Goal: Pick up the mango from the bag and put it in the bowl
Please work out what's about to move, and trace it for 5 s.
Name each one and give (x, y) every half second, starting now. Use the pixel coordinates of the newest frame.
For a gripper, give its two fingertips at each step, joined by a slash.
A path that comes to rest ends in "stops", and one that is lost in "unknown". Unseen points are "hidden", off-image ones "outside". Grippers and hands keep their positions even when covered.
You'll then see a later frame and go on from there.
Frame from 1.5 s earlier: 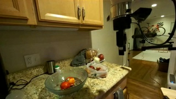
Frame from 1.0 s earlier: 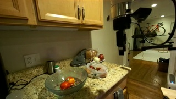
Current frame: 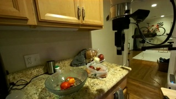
gripper: (121, 51)/(119, 54) (115, 49)/(112, 54) (115, 51)/(111, 56) (116, 53)/(110, 57) (115, 53)/(110, 58) (111, 52)/(105, 56) (110, 54)/(104, 58) (109, 55)/(103, 59) (105, 57)/(98, 60) (105, 57)/(99, 60) (103, 59)/(97, 62)

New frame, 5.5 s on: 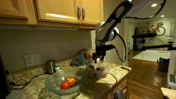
gripper: (102, 60)/(96, 63) (102, 60)/(95, 63) (100, 62)/(94, 65) (97, 63)/(91, 66) (95, 64)/(89, 67) (95, 62)/(89, 66) (97, 62)/(91, 65) (97, 62)/(91, 66) (97, 63)/(91, 66) (96, 63)/(90, 67) (96, 63)/(89, 67)

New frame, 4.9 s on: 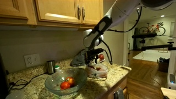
gripper: (96, 63)/(89, 67) (96, 64)/(89, 67) (95, 64)/(88, 68) (94, 65)/(88, 68) (94, 65)/(87, 68) (94, 65)/(87, 69) (94, 65)/(87, 69) (94, 67)/(87, 70) (94, 67)/(88, 70) (92, 67)/(86, 69) (92, 66)/(85, 69)

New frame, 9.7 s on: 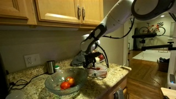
gripper: (94, 67)/(87, 70) (94, 67)/(87, 70) (93, 67)/(88, 70) (92, 67)/(88, 69) (89, 66)/(89, 66) (90, 66)/(87, 67) (92, 65)/(86, 69) (93, 67)/(87, 71) stops

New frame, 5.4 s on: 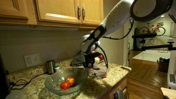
reddish mango: (90, 69) (90, 68) (89, 67) (86, 66) (83, 65) (80, 64) (80, 63) (80, 65) (78, 68) (77, 71) (78, 73)
gripper: (92, 67)/(88, 70) (91, 66)/(87, 68) (92, 65)/(88, 68) (90, 63)/(86, 66) (85, 62)/(80, 65) (82, 63)/(77, 66) (83, 61)/(79, 63) (83, 62)/(80, 64) (79, 65)/(75, 68) (79, 70)/(76, 72) (80, 71)/(77, 74)

